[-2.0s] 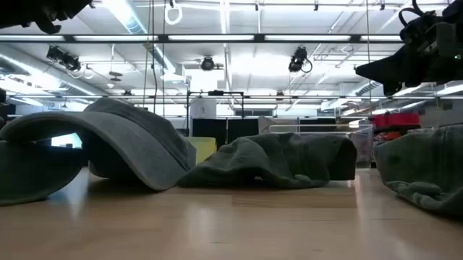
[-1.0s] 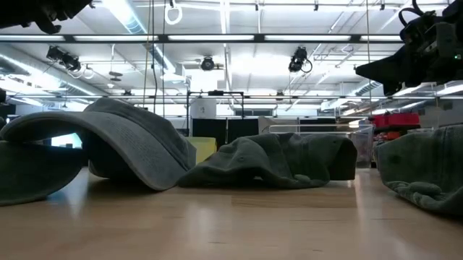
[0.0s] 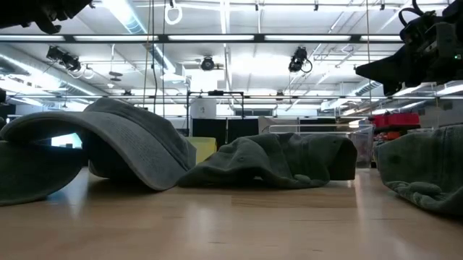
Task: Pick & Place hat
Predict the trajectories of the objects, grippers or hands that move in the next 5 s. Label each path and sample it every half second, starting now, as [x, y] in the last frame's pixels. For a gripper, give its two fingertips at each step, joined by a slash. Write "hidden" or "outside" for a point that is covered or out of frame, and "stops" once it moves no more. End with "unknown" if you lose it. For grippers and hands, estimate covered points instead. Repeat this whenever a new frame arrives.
robot's left gripper: outside outside outside outside outside [114, 21]/[115, 20] [129, 40]/[129, 35] [148, 36]/[148, 27] [167, 31]/[166, 23] [168, 70]/[167, 63] [184, 73]/[182, 65]

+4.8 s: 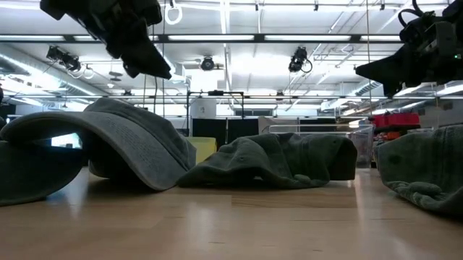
green baseball cap: [25, 172] [25, 172] [25, 172] [25, 172] [24, 173] [32, 118] [60, 17] [109, 68] [158, 118] [168, 123] [160, 115]
gray baseball cap: [112, 143] [112, 143] [112, 143] [112, 143] [111, 144] [133, 145] [183, 148] [204, 157] [224, 166] [228, 168] [228, 168]
robot's left gripper: [174, 75]/[173, 68] [177, 68]/[172, 59] [56, 64]/[42, 50] outside outside outside outside [149, 53]/[149, 52] [165, 113]/[166, 113] [160, 120]/[161, 120] [154, 100]/[154, 100]
robot's right gripper: [356, 71]/[356, 71] [355, 66]/[354, 67] [364, 34]/[360, 39] [363, 39]/[360, 43] [362, 49]/[359, 53] [359, 52]/[356, 56] [359, 52]/[356, 56] [358, 48]/[356, 52] [356, 53]/[354, 57] [356, 56]/[354, 60] [356, 62]/[354, 65]

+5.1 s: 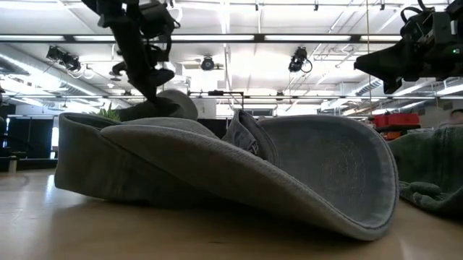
green baseball cap: [158, 113] [190, 124] hidden hidden hidden hidden hidden hidden hidden hidden hidden
gray baseball cap: [228, 168] [228, 168] [228, 168] [228, 168] [228, 168] [228, 168] [228, 168] [227, 168] [221, 164] [209, 156] [199, 149]
robot's left gripper: [153, 103]/[154, 103] [182, 115]/[182, 115] [191, 140]/[192, 140] [193, 141]/[195, 141] [203, 123]/[209, 124] [191, 90]/[196, 89] [172, 105]/[177, 104] [173, 107]/[177, 107] [164, 97]/[167, 98] [151, 60]/[155, 59] [147, 51]/[151, 49]
robot's right gripper: [356, 62]/[354, 65] [356, 61]/[354, 65] [356, 65]/[354, 69] [356, 64]/[354, 68] [353, 42]/[346, 53] [320, 21]/[311, 35] [286, 115]/[280, 121] [281, 155]/[276, 158] [278, 100]/[278, 101] [237, 52]/[237, 52] [210, 103]/[211, 103]

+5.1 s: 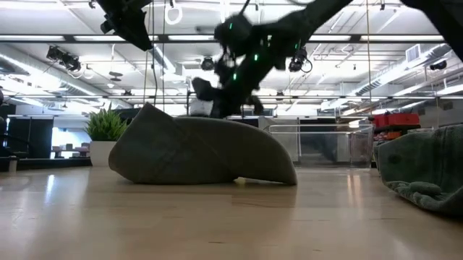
green baseball cap: [434, 170] [434, 170] [434, 170] [434, 170] [434, 170] [434, 170] [434, 170] [429, 156] [369, 94] [284, 78] [250, 96]
robot's left gripper: [147, 51]/[151, 49] [146, 54]/[150, 52] [153, 77]/[157, 76] [156, 84]/[160, 84] [156, 84]/[160, 84] [172, 76]/[175, 76] [175, 74]/[178, 74] [177, 73]/[180, 73] [181, 71]/[184, 70] [196, 52]/[195, 48] [214, 17]/[211, 11]
robot's right gripper: [210, 120]/[210, 120] [214, 136]/[218, 136] [221, 115]/[227, 114] [299, 63]/[301, 65] [353, 40]/[353, 57] [389, 74]/[395, 91] outside outside [364, 37]/[364, 39] [288, 56]/[288, 56] [255, 83]/[255, 83]

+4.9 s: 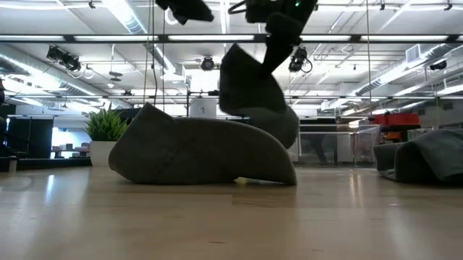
green baseball cap: [257, 97] [222, 91] [223, 94] [217, 91] [203, 80] [189, 69] [181, 112] [179, 121] [178, 127] [177, 129] [168, 124]
robot's left gripper: [213, 19]/[210, 14] [220, 37]/[217, 34] [219, 62]/[216, 65] [213, 73]/[212, 74] [182, 79]/[182, 80] [172, 54]/[173, 55] [164, 113]/[165, 114] [176, 122]/[176, 124] [174, 125]/[174, 127] [176, 117]/[177, 121] [161, 91]/[165, 95]
robot's right gripper: [262, 78]/[262, 78] [234, 77]/[234, 77] [229, 73]/[229, 73] [224, 67]/[225, 67] [252, 65]/[252, 61] [264, 62]/[266, 58] [262, 61]/[264, 58] [229, 63]/[234, 62] [222, 130]/[223, 130] [213, 135]/[213, 135] [213, 125]/[213, 125]

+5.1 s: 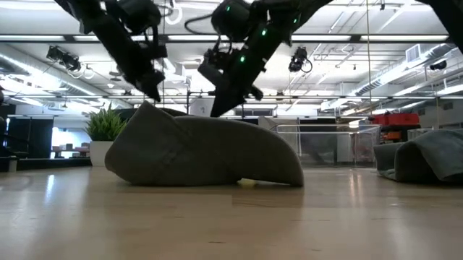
robot's left gripper: [157, 98]/[160, 101] [159, 128]/[159, 128] [173, 138]/[173, 138] [165, 165]/[165, 165] [166, 107]/[166, 107] [173, 122]/[173, 122] [171, 154]/[171, 154] [178, 112]/[178, 112] [180, 93]/[180, 93] [181, 92]/[181, 92] [184, 89]/[184, 89]
robot's right gripper: [213, 116]/[213, 116] [222, 116]/[222, 116] [209, 134]/[209, 134] [208, 139]/[208, 139] [212, 149]/[212, 149] [213, 140]/[213, 140] [227, 115]/[227, 115] [307, 73]/[307, 74] [381, 84]/[384, 86] outside [458, 145]/outside

